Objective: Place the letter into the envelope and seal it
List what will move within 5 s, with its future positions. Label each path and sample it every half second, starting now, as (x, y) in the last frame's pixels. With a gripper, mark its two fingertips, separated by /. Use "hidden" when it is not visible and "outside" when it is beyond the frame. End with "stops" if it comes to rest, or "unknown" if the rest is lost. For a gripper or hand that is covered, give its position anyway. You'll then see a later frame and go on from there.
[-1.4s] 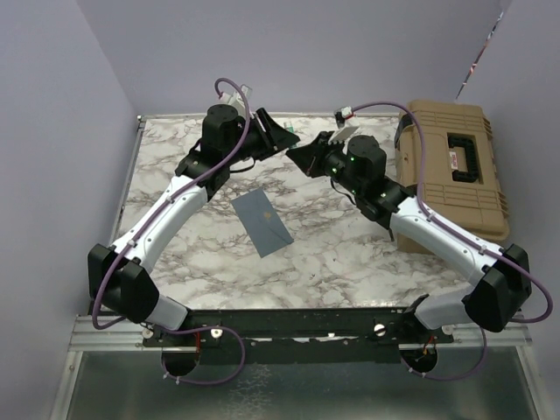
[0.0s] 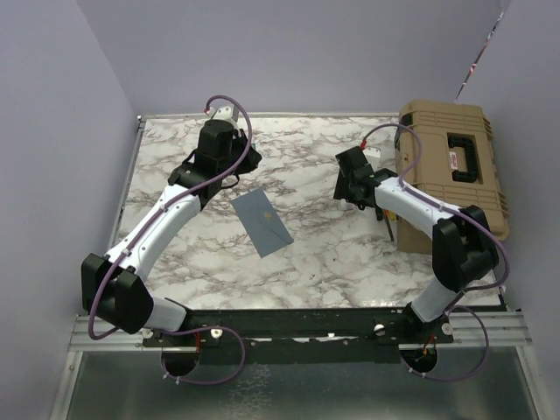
green and white glue stick: (255, 148) (260, 149) (262, 147) (270, 153) (277, 169) (287, 180) (291, 182) (293, 184) (295, 186) (296, 189) (297, 193)
robot's left gripper: (257, 157)/(259, 157) (263, 157)/(266, 157) (266, 155)/(269, 155) (270, 160)/(272, 160) (278, 175)/(280, 177) (290, 185)/(291, 188) (292, 186)/(293, 188) (294, 189)/(294, 192) (296, 192)/(296, 194) (298, 196)/(299, 198) (295, 199)/(296, 202)
robot's right gripper: (342, 195)/(364, 200) (344, 203)/(356, 206) (346, 202)/(355, 203) (347, 199)/(350, 199) (314, 176)/(316, 176) (305, 169)/(306, 170) (301, 174)/(302, 174) (298, 175)/(299, 175) (299, 177)/(301, 178) (303, 182)/(305, 182) (301, 188)/(303, 189)

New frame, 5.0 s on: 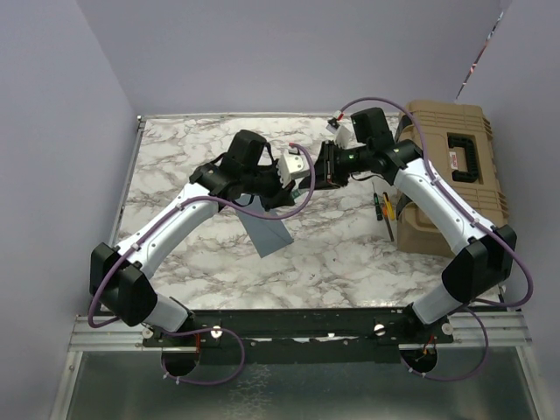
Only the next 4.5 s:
green and white glue stick: (297, 192) (296, 197) (296, 209) (297, 213) (300, 210) (303, 200) hidden hidden (324, 231) (324, 231)
robot's left gripper: (295, 199)/(296, 202) (293, 202)/(294, 205) (292, 217)/(293, 219) (294, 223)/(295, 226) (303, 217)/(304, 219) (306, 207)/(307, 209) (316, 229)/(318, 229) (312, 235)/(324, 233) (292, 208)/(322, 204) (174, 171)/(211, 158)
robot's right gripper: (301, 188)/(303, 189) (297, 193)/(299, 194) (295, 209)/(297, 210) (297, 212)/(299, 214) (299, 192)/(313, 199) (340, 184)/(358, 191) (359, 205)/(377, 213) (357, 213)/(376, 220) (368, 210)/(399, 220) (403, 186)/(442, 198)

